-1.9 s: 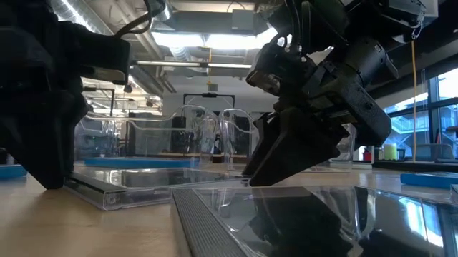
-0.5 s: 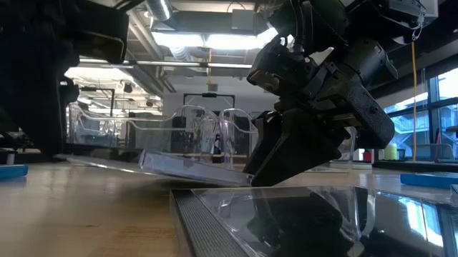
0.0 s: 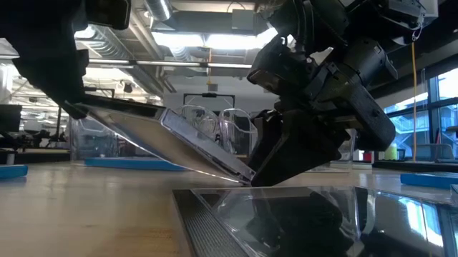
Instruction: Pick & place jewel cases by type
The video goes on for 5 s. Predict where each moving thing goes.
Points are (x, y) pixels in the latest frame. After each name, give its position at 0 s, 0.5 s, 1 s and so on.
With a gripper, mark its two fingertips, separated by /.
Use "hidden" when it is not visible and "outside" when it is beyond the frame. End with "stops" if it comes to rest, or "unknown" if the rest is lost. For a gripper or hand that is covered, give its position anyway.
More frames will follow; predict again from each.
clear CD jewel case with black tray: (163, 141) (160, 142) (165, 141) (201, 99) (208, 102) (193, 107) (183, 110) stops
robot's left gripper: (104, 116)/(105, 103) (109, 115)/(106, 104) (102, 116)/(103, 102) (150, 56)/(158, 34) (164, 68)/(173, 53) (166, 75)/(174, 63) (158, 81)/(162, 72) (132, 131)/(136, 127) (125, 119)/(122, 113) (138, 61)/(124, 53) (183, 3)/outside
robot's right gripper: (254, 193)/(241, 186) (252, 192)/(239, 184) (251, 189)/(238, 183) (247, 184)/(233, 179) (245, 182)/(230, 177) (244, 180)/(230, 175) (216, 159)/(210, 151) (212, 154)/(205, 144) (221, 164)/(214, 154) (222, 167)/(218, 159) (225, 171)/(223, 165)

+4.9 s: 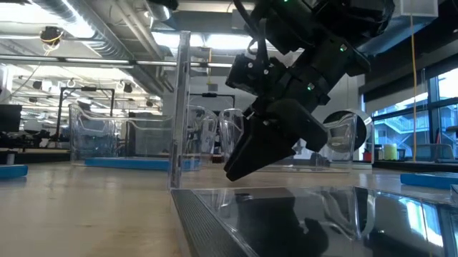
robot's left gripper: (177, 7)/(163, 2) outside outside outside (197, 9)/(173, 5) (204, 39)/(183, 39) (198, 49)/(179, 48) (206, 47)/(190, 45) (209, 47)/(181, 42) (203, 50)/(174, 48) (202, 58)/(175, 57)

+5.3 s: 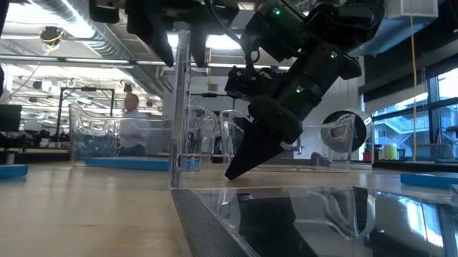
clear CD jewel case with black tray: (180, 111) (178, 110) (184, 114) (186, 112) (191, 85) (215, 52) (264, 27) (295, 55) (300, 100) (300, 118) (298, 129)
robot's left gripper: (200, 67)/(173, 66) (192, 69)/(176, 68) (184, 69)/(179, 69) (183, 69)/(177, 68) (184, 42)/(178, 41) (194, 11)/(190, 11) outside (268, 37)/(267, 38) (274, 85)/(273, 86) (276, 109)/(275, 111) (276, 109)/(275, 111)
robot's right gripper: (224, 171)/(228, 169) (224, 171)/(228, 169) (224, 171)/(228, 169) (240, 166)/(244, 164) (247, 123)/(252, 125) (300, 76)/(303, 81) (313, 64)/(319, 69) (332, 66)/(337, 73) (341, 71)/(347, 76) stops

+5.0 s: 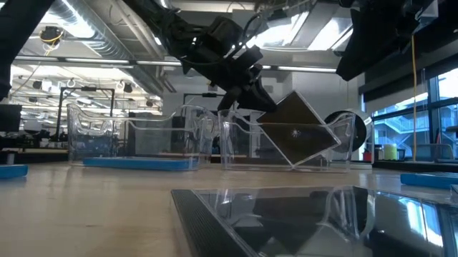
clear CD jewel case with black tray: (298, 129) (291, 137) (283, 144) (278, 166) stops
clear plastic bin: (140, 139) (140, 139) (138, 139) (129, 139) stops
clear plastic bin: (286, 143) (286, 143) (282, 143) (271, 143) stops
translucent blue disc case: (140, 163) (140, 163) (137, 163) (129, 163) stops
robot's left gripper: (276, 109)/(275, 111) (277, 107)/(274, 112) (266, 109)/(263, 117) (260, 71)/(257, 79) outside (110, 7)/outside outside outside outside outside outside
robot's right gripper: (339, 70)/(345, 75) (339, 70)/(345, 75) (338, 69)/(344, 74) (334, 69)/(340, 73) (332, 87)/(337, 87) (278, 84)/(284, 84) (193, 72)/(198, 79) (172, 73)/(178, 77) (172, 72)/(178, 77) stops

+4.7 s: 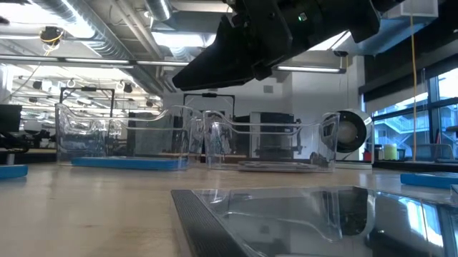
translucent blue disc case: (9, 172) (13, 173) (46, 182) (76, 182) (76, 182) (76, 182) (76, 182) (67, 183) (48, 182) (46, 173) (44, 165)
robot's left gripper: outside outside outside (18, 159)/(18, 159) (25, 151)/(25, 151) (11, 158)/(26, 145) outside/(15, 165) outside/(21, 170) (6, 179)/(32, 164) (6, 146)/(31, 124) (19, 125)/(41, 101)
robot's right gripper: (171, 72)/(177, 76) (170, 69)/(177, 74) (185, 97)/(190, 99) (200, 126)/(202, 126) (188, 124)/(193, 128) (186, 123)/(191, 126) (181, 123)/(186, 130) (133, 174)/(141, 177) (125, 181)/(134, 184) stops

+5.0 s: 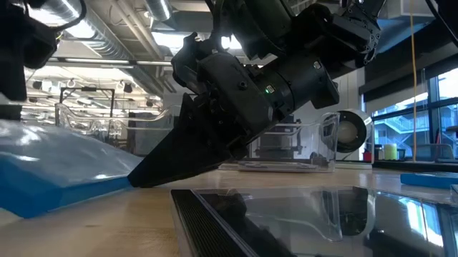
translucent blue disc case: (44, 165) (44, 151) (43, 137) (46, 124) (53, 86) (43, 45) (65, 21) (102, 18) (119, 59) (123, 77) (127, 95)
robot's left gripper: (18, 122)/(40, 97) (47, 86)/(65, 56) (74, 104)/(91, 78) (59, 100)/(61, 96) (77, 50)/(77, 45) (29, 31)/(25, 24) outside outside (137, 37)/(136, 36) (148, 76)/(148, 75) (154, 81)/(153, 81)
robot's right gripper: (126, 181)/(135, 183) (126, 181)/(135, 183) (118, 173)/(129, 175) (119, 175)/(130, 176) (146, 171)/(152, 170) (168, 102)/(172, 111) (149, 81)/(158, 94) (150, 99)/(160, 107) (151, 128)/(162, 132) (146, 123)/(158, 128) (149, 125)/(160, 130)

